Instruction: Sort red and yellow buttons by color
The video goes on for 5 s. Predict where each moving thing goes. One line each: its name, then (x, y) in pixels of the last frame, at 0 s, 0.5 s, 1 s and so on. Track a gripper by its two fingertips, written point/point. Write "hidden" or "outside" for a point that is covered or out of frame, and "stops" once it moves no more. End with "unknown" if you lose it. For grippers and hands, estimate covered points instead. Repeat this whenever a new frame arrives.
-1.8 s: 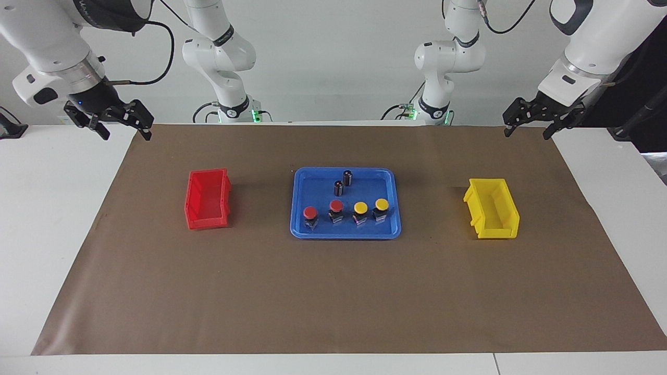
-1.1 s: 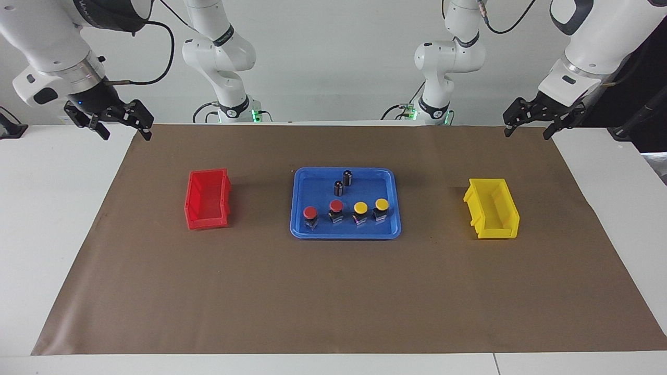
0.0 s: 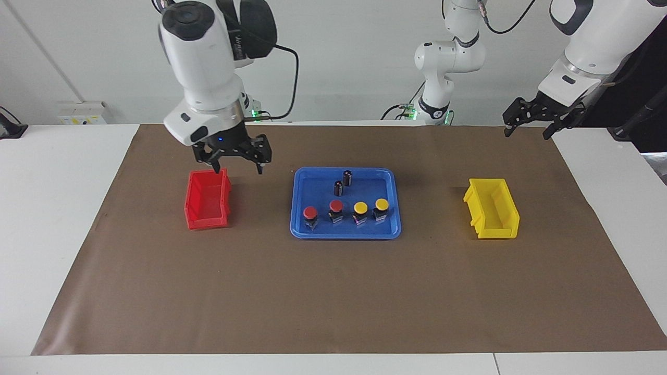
red push button: (311, 218) (311, 218) (311, 218) (311, 218) (311, 218) (300, 216) (252, 193) (211, 176) (205, 180) (205, 185) (210, 188)
robot's left gripper: (510, 134)/(546, 136) (510, 134)/(546, 136) (510, 134)/(546, 136) (510, 134)/(546, 136) (509, 134)/(545, 136) (509, 134)/(545, 136) (494, 151)/(526, 149) (414, 179)/(437, 176) (382, 202)/(403, 198) (375, 203)/(395, 199) (374, 206)/(394, 202)
robot's right gripper: (219, 171)/(258, 171) (291, 202)/(324, 202) (294, 209)/(322, 209) (300, 215)/(327, 214) (302, 216)/(324, 216) (293, 222)/(306, 222) (252, 196)/(267, 196) (200, 174)/(214, 172) (191, 183)/(204, 181) (200, 189)/(213, 186) (203, 192)/(216, 189)

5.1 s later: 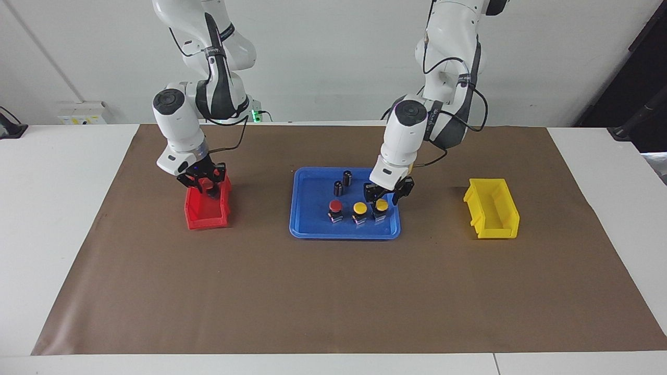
red push button: (336, 211) (336, 211) (336, 211) (336, 211) (336, 211) (336, 211) (336, 211) (336, 211) (334, 211) (280, 201) (209, 201)
yellow push button: (380, 210) (381, 210) (417, 201) (467, 191) (500, 187) (497, 191) (492, 196) stops
robot's left gripper: (373, 207)/(393, 204) (377, 209)/(388, 207) (388, 197)/(401, 194) (467, 189)/(480, 187) (507, 181)/(521, 182) (498, 186)/(510, 187) (489, 195)/(502, 195) (486, 195)/(504, 196) (494, 187)/(516, 187) (446, 180)/(477, 179) (384, 194)/(413, 192)
robot's right gripper: (202, 192)/(217, 189) (197, 191)/(215, 188) (204, 184)/(225, 180) (291, 190)/(319, 189) (320, 206)/(348, 206) (322, 211)/(347, 210) (324, 210)/(348, 208) (327, 212)/(345, 211) (329, 213)/(342, 213) (280, 205)/(294, 204) (186, 199)/(200, 196)

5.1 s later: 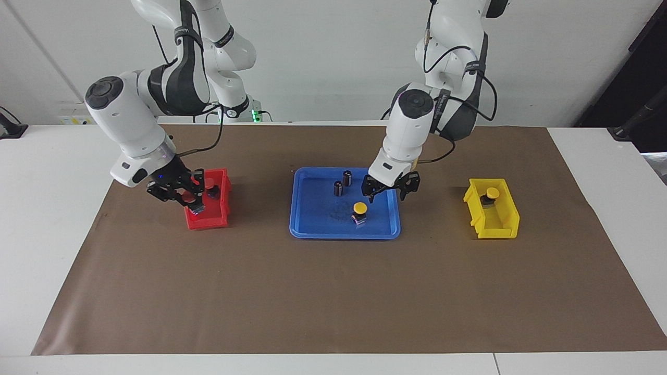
red push button: (192, 202) (198, 206) (202, 205) (205, 204) (210, 205) stops
yellow push button: (360, 214) (360, 214) (360, 214) (360, 214) (419, 197) (499, 193) (509, 201) (504, 210) (499, 217) stops
robot's left gripper: (372, 202)/(400, 199) (349, 215)/(377, 211) (347, 214)/(372, 210) (352, 214)/(364, 211) (403, 196)/(416, 193) (502, 189)/(515, 189) (504, 198)/(518, 200) (498, 207)/(511, 209) (495, 214)/(508, 215) stops
robot's right gripper: (185, 204)/(200, 201) (191, 208)/(205, 205) (195, 208)/(208, 205) (198, 208)/(211, 205) (202, 207)/(214, 204) (196, 207)/(217, 202) (190, 199)/(213, 192) (157, 160)/(192, 155) (127, 142)/(165, 139) (123, 144)/(160, 143) (122, 143)/(160, 143)

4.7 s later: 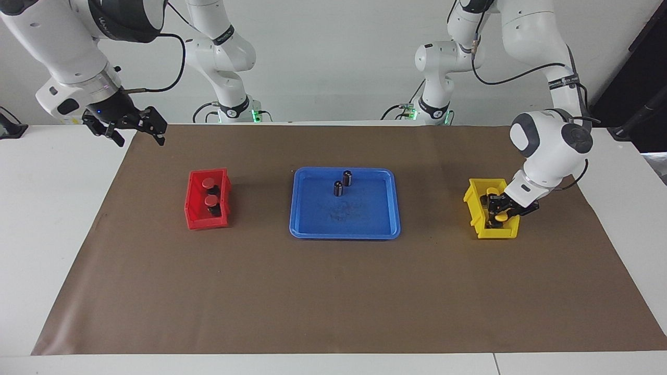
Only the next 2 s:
robot's left gripper: (493, 218)/(506, 219) (492, 218)/(506, 219) (491, 217)/(508, 219) (495, 214)/(513, 216) (519, 171)/(553, 175)

